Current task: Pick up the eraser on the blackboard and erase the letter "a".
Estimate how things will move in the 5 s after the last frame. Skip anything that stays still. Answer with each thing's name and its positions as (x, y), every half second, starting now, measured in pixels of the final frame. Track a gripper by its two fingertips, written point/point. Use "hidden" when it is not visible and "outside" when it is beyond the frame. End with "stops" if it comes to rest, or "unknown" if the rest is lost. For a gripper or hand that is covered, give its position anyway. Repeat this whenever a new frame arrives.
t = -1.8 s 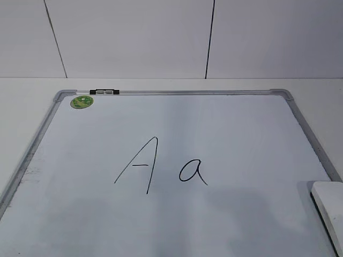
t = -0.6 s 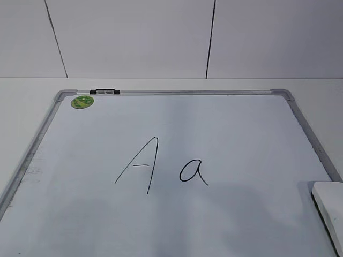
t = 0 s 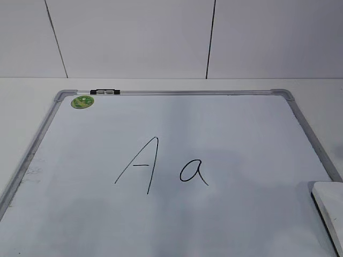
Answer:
right gripper: outside outside outside outside outside (342, 221)/(342, 214) (337, 224)/(342, 217) (334, 226)/(342, 220) (332, 228)/(342, 221) (329, 229)/(342, 223) (325, 231)/(342, 224)

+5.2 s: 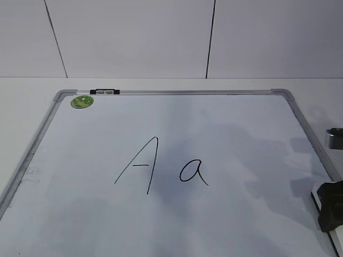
white board eraser: (342, 220) (342, 220) (342, 220) (342, 220) (342, 219) (342, 219) (342, 218) (342, 215) (340, 201) (337, 186) (335, 188)
right gripper: (324, 231)/(342, 225) (324, 231)/(342, 224) (325, 230)/(342, 223) (325, 229)/(342, 223) (325, 229)/(342, 223) (325, 228)/(342, 222) (325, 228)/(342, 221) (324, 224)/(342, 218) (322, 209)/(342, 203) (320, 195)/(342, 187) (318, 199)/(342, 191)

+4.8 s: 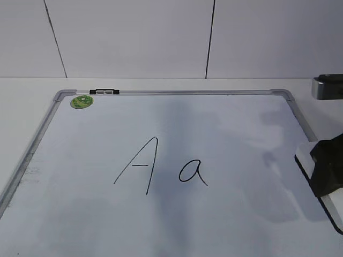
white board eraser: (334, 186) (336, 191) stops
left gripper: outside outside outside outside (16, 151)/(0, 154) (20, 161)/(4, 163) (22, 169)/(6, 171) (23, 172)/(8, 175) (24, 173)/(9, 176) (23, 170)/(9, 172) (23, 167)/(8, 169)
right gripper: (317, 197)/(342, 189) (320, 202)/(342, 194) stops

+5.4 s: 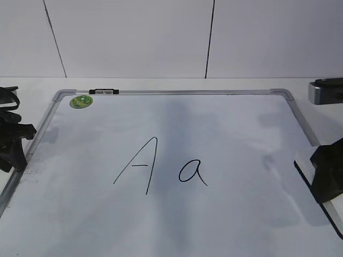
white board eraser: (334, 192) (333, 191) (310, 181) (287, 170) (260, 161) (242, 160) (232, 161) (225, 165) (221, 167) (212, 174) (201, 184)
left gripper: (23, 170)/(8, 172) (22, 170)/(14, 171) stops
right gripper: (319, 203)/(342, 194) (318, 202)/(342, 194) (293, 191)/(323, 179) (269, 179)/(304, 165) (242, 169)/(280, 153) (225, 169)/(259, 153) (216, 169)/(249, 155) (209, 174)/(240, 158) (205, 175)/(236, 158) (196, 182)/(226, 164) (185, 193)/(215, 172)

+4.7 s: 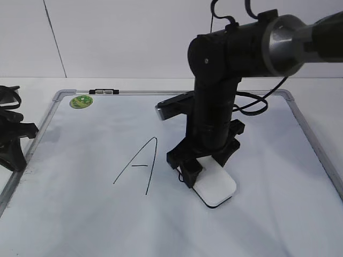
white board eraser: (206, 179) (198, 187) (203, 178) (207, 164) (214, 107) (256, 74) (299, 41) (341, 8) (335, 35) (334, 72) (318, 114)
right gripper: (190, 187)/(220, 168) (181, 197)/(212, 174) (187, 187)/(218, 168) (192, 174)/(222, 156) (196, 115)/(233, 99) outside outside outside (314, 49)/(342, 42) (315, 76)/(342, 68) (300, 117)/(335, 110)

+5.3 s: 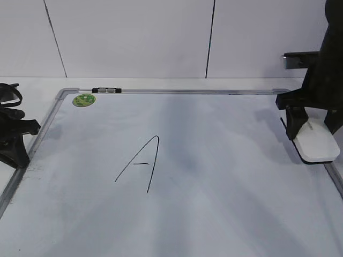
white board eraser: (310, 138) (308, 148) (307, 152) stops
left gripper: (25, 167)/(17, 168) (25, 167)/(17, 168) (26, 166)/(17, 168) (26, 166)/(17, 167) (27, 166)/(18, 167) (27, 165)/(18, 166) (28, 165)/(18, 166) (28, 164)/(18, 166) (29, 164)/(17, 165) (30, 155)/(10, 158) outside
right gripper: (291, 140)/(331, 134) (290, 151)/(329, 146) (288, 155)/(326, 150) (287, 158)/(325, 152) (288, 157)/(326, 152) (289, 158)/(328, 154) (289, 154)/(328, 151) (289, 139)/(325, 137) (289, 125)/(325, 124) (292, 98)/(330, 99) (303, 60)/(342, 63)

